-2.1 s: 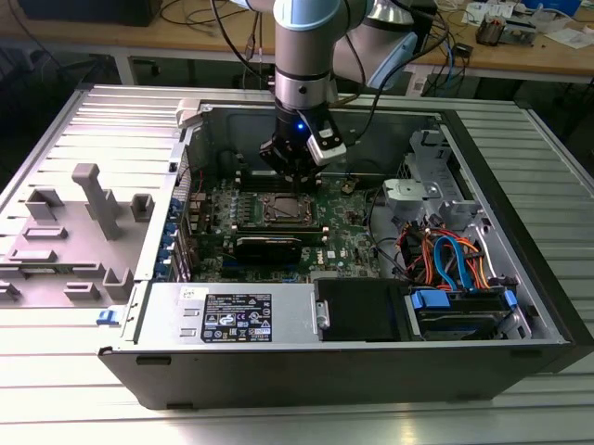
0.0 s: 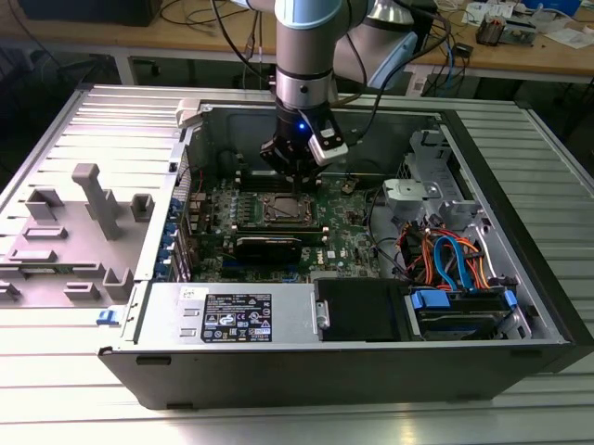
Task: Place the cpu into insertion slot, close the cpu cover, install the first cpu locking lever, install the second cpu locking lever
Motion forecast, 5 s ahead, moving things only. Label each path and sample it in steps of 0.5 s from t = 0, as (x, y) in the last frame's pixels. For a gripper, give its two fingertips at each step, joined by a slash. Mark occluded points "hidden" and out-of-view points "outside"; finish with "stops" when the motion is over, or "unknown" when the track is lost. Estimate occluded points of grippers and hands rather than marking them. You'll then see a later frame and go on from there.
gripper: (297, 191)/(297, 191) (297, 195)/(297, 195) (301, 196)/(301, 196) (301, 192)/(301, 192) (302, 192)/(301, 192) (302, 202)/(302, 202) (303, 210)/(303, 210) (304, 207)/(303, 207) (299, 209)/(299, 209) (297, 215)/(296, 215) (296, 215)/(296, 215)

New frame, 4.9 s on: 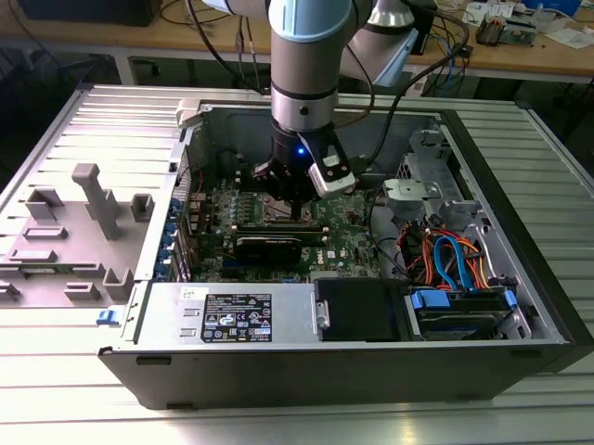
gripper: (296, 215)/(296, 215) (296, 214)/(295, 214) (295, 215)/(295, 215) (295, 212)/(294, 212) (293, 215)/(293, 215) (286, 216)/(286, 216) (281, 213)/(280, 213) (278, 215)/(278, 215) (273, 216)/(272, 216) (271, 218)/(270, 218) (267, 221)/(266, 221)

